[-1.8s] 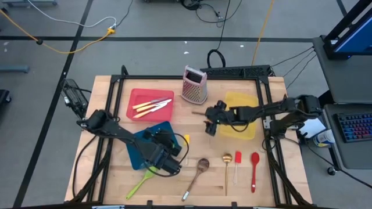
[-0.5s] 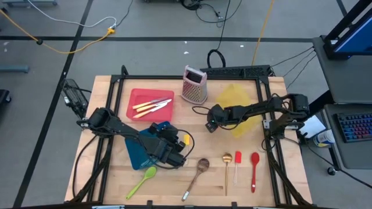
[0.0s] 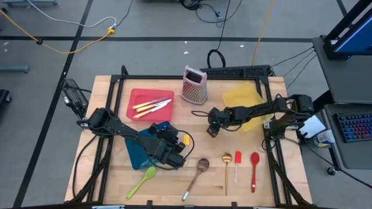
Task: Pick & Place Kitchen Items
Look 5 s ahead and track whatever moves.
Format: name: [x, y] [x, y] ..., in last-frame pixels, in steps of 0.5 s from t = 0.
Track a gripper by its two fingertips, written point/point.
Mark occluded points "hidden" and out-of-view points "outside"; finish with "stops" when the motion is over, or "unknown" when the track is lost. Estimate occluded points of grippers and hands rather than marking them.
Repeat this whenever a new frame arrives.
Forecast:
orange-headed spatula: [208, 134] [209, 135] [208, 137] [207, 139] [206, 142] [203, 148] [201, 150] stops
robot's left gripper: [170, 127]/[174, 130] [170, 128]/[174, 131] [172, 128]/[176, 131] [172, 129]/[176, 132] [172, 129]/[176, 132] [179, 132]/[183, 136] [192, 140]/[194, 144] [191, 138]/[193, 142] [190, 146]/[191, 151] stops
robot's right gripper: [210, 126]/[216, 120] [208, 132]/[213, 126] [208, 133]/[213, 127] [209, 130]/[210, 128] [205, 133]/[206, 132] [199, 144]/[200, 143] [199, 149]/[199, 148] stops

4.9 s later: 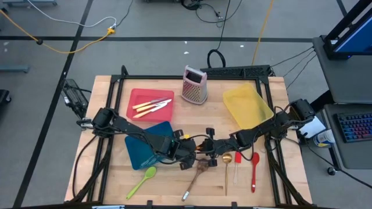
orange-headed spatula: [199, 150] [197, 149] [192, 148] [188, 148] [185, 147] [185, 147] [185, 147] [185, 147] hidden [164, 141] [159, 146]
yellow tray: [248, 106] [248, 106] [248, 106] [248, 106] [248, 106] [247, 106] [227, 112] [224, 113] stops
robot's left gripper: [189, 146]/[191, 150] [190, 148]/[190, 148] [188, 146]/[189, 147] [186, 145]/[186, 145] [186, 144]/[186, 144] [186, 144]/[186, 144] [186, 144]/[186, 144] [186, 144]/[186, 144] [177, 142]/[177, 142] [156, 143]/[156, 143] [156, 148]/[156, 149]
robot's right gripper: [197, 149]/[197, 148] [197, 149]/[197, 147] [197, 149]/[197, 143] [214, 142]/[214, 135] [236, 114]/[240, 108] [241, 119]/[244, 115] [228, 123]/[230, 118] [229, 121]/[231, 116] [221, 118]/[223, 113] [217, 126]/[218, 120] [219, 131]/[219, 125]

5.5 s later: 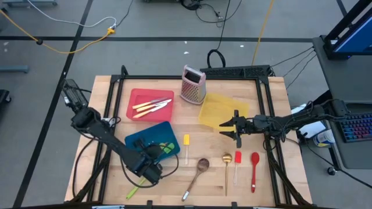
orange-headed spatula: [154, 149] [156, 149] [156, 149] [156, 149] [155, 149] [155, 150] [155, 150] [155, 150] [154, 150] [150, 146] [149, 143]
blue tray: [152, 146] [152, 146] [152, 146] [152, 146] [152, 146] [152, 146] [152, 146] [152, 146] [151, 146] [148, 141] [147, 138]
robot's left gripper: [153, 151]/[153, 151] [154, 150]/[155, 150] [156, 144]/[156, 145] [159, 143]/[160, 144] [183, 142]/[184, 143] [191, 141]/[192, 142] [190, 135]/[194, 139] [188, 138]/[193, 141] [185, 139]/[189, 141] [184, 142]/[188, 144] [181, 141]/[186, 142]

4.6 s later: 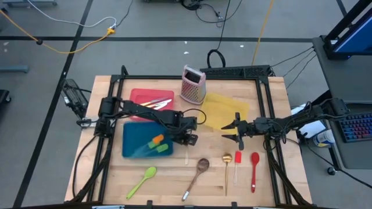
orange-headed spatula: [149, 145] [149, 142] [149, 140] [149, 137] [149, 137] [149, 137] [149, 136] [149, 134] [150, 133] [151, 134] [152, 135]
blue tray: [148, 139] [147, 138] [147, 137] [147, 135] stops
robot's left gripper: [183, 144]/[187, 146] [182, 137]/[186, 138] [185, 138]/[188, 138] [191, 126]/[193, 127] [186, 129]/[188, 130] [190, 135]/[194, 138] [180, 140]/[185, 143] [185, 136]/[190, 139] [185, 136]/[191, 139] [186, 136]/[189, 138] [188, 137]/[188, 137]

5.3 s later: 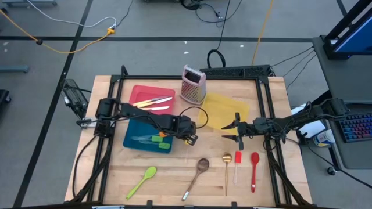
yellow-headed spatula: [187, 143] [181, 136] [176, 129] [166, 129] [161, 136] hidden hidden hidden hidden hidden hidden
robot's left gripper: [188, 135]/[188, 135] [188, 131]/[188, 131] [180, 124]/[180, 124] [170, 120]/[170, 120] [162, 128]/[162, 128] [164, 132]/[165, 133] [167, 129]/[170, 132] [181, 126]/[184, 129] stops
robot's right gripper: [222, 135]/[222, 129] [222, 136]/[222, 129] [222, 136]/[222, 129] [222, 136]/[222, 130] [222, 136]/[222, 130] [222, 136]/[222, 130] [223, 137]/[223, 131] [225, 143]/[224, 137] [241, 150]/[242, 146] [239, 156]/[240, 152] [239, 158]/[239, 155]

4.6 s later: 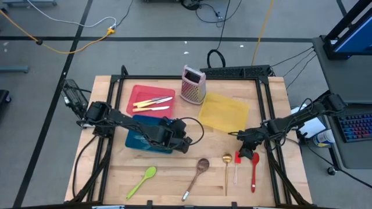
red-headed spatula: [237, 168] [237, 171] [237, 175] [237, 175] [236, 176] [236, 177] [237, 177] [236, 177] [231, 169] [214, 141] [212, 134]
robot's left gripper: [182, 124]/[185, 127] [182, 124]/[185, 127] [182, 124]/[185, 127] [182, 124]/[185, 127] [182, 124]/[185, 127] [182, 124]/[185, 127] [182, 124]/[185, 127] [182, 124]/[185, 127] [182, 124]/[185, 127] [190, 125]/[193, 128] [205, 134]/[206, 138]
robot's right gripper: [239, 157]/[239, 153] [239, 158]/[239, 156] [239, 157]/[239, 157] [239, 158]/[238, 157] [240, 161]/[240, 158] [240, 164]/[239, 161] [240, 164]/[240, 161] [239, 163]/[238, 163] [235, 165]/[235, 165] [219, 135]/[219, 135] [218, 132]/[218, 132]

